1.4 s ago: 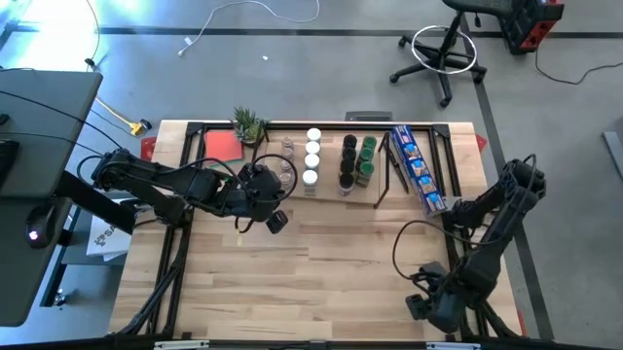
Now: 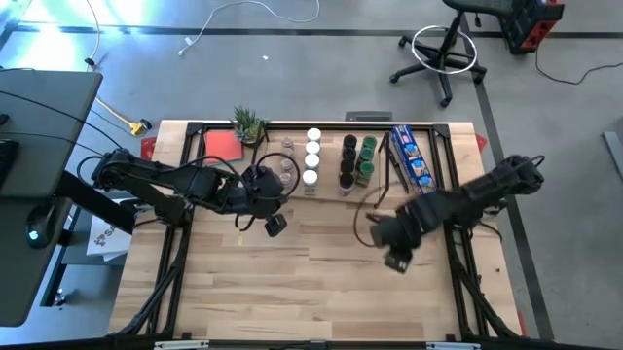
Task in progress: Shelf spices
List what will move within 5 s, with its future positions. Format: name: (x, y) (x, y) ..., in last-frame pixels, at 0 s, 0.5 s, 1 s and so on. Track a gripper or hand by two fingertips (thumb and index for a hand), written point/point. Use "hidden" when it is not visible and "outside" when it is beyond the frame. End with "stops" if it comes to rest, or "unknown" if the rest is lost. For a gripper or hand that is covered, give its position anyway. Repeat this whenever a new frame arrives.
robot's left gripper: (287, 196)/(288, 198) (286, 199)/(287, 202) (286, 198)/(287, 200) (286, 198)/(287, 200) (286, 196)/(288, 199) (286, 195)/(288, 197) (286, 195)/(288, 197) (287, 195)/(288, 198) (287, 196)/(288, 198) (286, 196)/(288, 198) (236, 156)/(236, 156)
robot's right gripper: (403, 264)/(409, 253) (374, 207)/(374, 195) (371, 195)/(370, 181) (371, 189)/(370, 173) (364, 189)/(364, 173) (368, 180)/(371, 176) (367, 179)/(369, 175) (366, 183)/(368, 179) (366, 183)/(366, 179) (371, 174)/(371, 170) (405, 172)/(406, 168)

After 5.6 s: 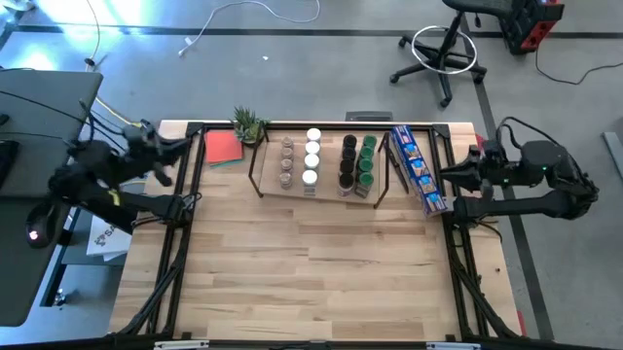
robot's left gripper: (193, 140)/(193, 140) (235, 165)/(235, 166) (240, 172)/(240, 173) (243, 186)/(243, 186) (246, 194)/(247, 194) stops
robot's right gripper: (438, 176)/(437, 173) (439, 173)/(438, 169) (439, 177)/(438, 173) (439, 179)/(438, 175) (439, 180)/(438, 175) (435, 170)/(435, 164) (432, 169)/(432, 164) (405, 188)/(405, 184) (395, 194)/(395, 190) (392, 198)/(392, 193) (392, 198)/(392, 194)

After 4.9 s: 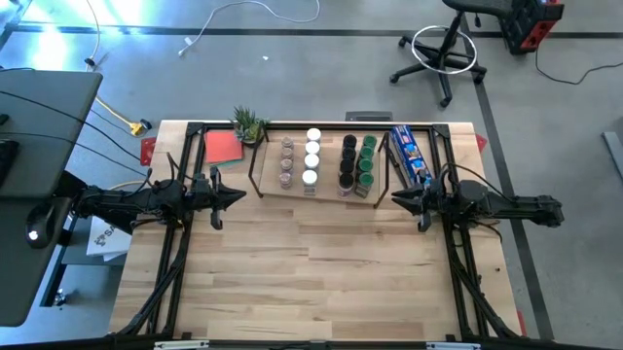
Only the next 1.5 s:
human hand: outside (2, 256)/(20, 249) (21, 221)/(39, 216) (30, 211)/(48, 209)

